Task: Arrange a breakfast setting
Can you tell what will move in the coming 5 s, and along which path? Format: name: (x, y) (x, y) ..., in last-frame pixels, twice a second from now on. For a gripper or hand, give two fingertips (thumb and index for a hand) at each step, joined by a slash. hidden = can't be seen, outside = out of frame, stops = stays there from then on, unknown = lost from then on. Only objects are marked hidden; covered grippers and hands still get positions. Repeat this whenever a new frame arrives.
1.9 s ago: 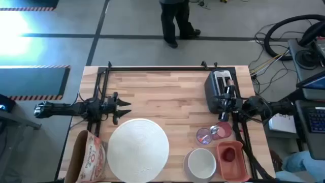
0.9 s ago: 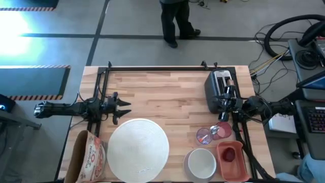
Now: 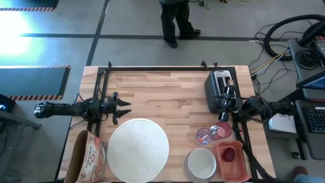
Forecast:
human hand: outside outside outside outside (196, 4)/(200, 6) (179, 3)/(182, 5) (154, 16)/(157, 19) (128, 24)/(132, 27) (105, 28)/(109, 31) (88, 37)/(93, 40) (57, 46)/(63, 49)

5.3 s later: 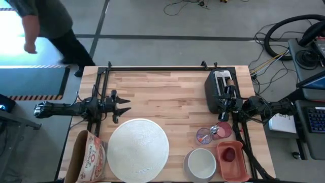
round white placemat: (138, 150) (138, 150) (138, 150) (138, 150) (138, 150) (138, 150) (141, 149) (147, 141) (157, 127) (164, 118) (164, 117)
robot's left gripper: (131, 102)/(131, 108) (130, 100)/(130, 105) (128, 95)/(127, 100) (138, 103)/(139, 107) (142, 117)/(143, 121) (139, 130)/(140, 135) (139, 137)/(140, 142) (149, 128)/(149, 134) (158, 112)/(158, 117) (166, 103)/(167, 108) (165, 103)/(166, 109)

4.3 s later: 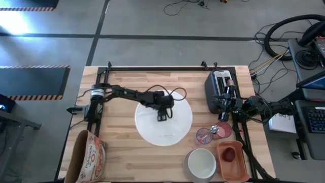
robot's left gripper: (164, 105)/(165, 110) (165, 103)/(166, 109) (164, 106)/(165, 112) (154, 118)/(154, 125) (136, 117)/(136, 124) (126, 113)/(126, 124) (111, 114)/(112, 125) (100, 120)/(99, 131) (93, 127)/(86, 140) (91, 131)/(84, 144) (92, 128)/(92, 141)

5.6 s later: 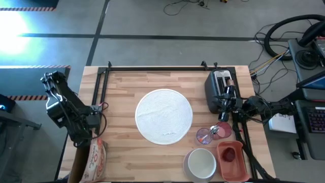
orange and white cereal box: (90, 160) (90, 160) (89, 160) (90, 154) (105, 143) (108, 126) (110, 108) (112, 91) (113, 79) (114, 76) (115, 75)
robot's left gripper: (93, 129)/(94, 139) (95, 129)/(94, 140) (94, 133)/(93, 136) (98, 131)/(98, 131) (107, 120)/(107, 120) (113, 103)/(113, 103) (111, 85)/(111, 85) (112, 70)/(112, 70) (111, 60)/(111, 60) (110, 60)/(110, 60) (108, 56)/(109, 58)

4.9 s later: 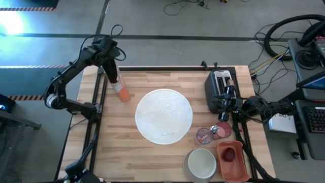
robot's left gripper: (108, 56)/(108, 57) (106, 55)/(109, 59) (104, 53)/(108, 59) (103, 52)/(107, 57) (105, 56)/(110, 60) (116, 72)/(119, 75) (126, 85)/(130, 89) (133, 99)/(138, 103) (129, 109)/(137, 112) (122, 107)/(133, 108) (123, 105)/(133, 104)

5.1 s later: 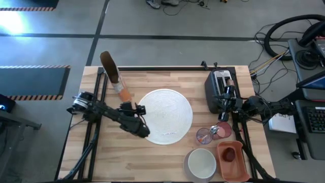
robot's left gripper: (124, 105)/(135, 103) (124, 106)/(134, 102) (122, 100)/(132, 98) (118, 99)/(128, 95) (118, 95)/(127, 92) (120, 95)/(123, 93) (116, 101)/(118, 100) (116, 105)/(118, 104) (119, 105)/(121, 103) (115, 103)/(123, 98) (113, 97)/(121, 92)

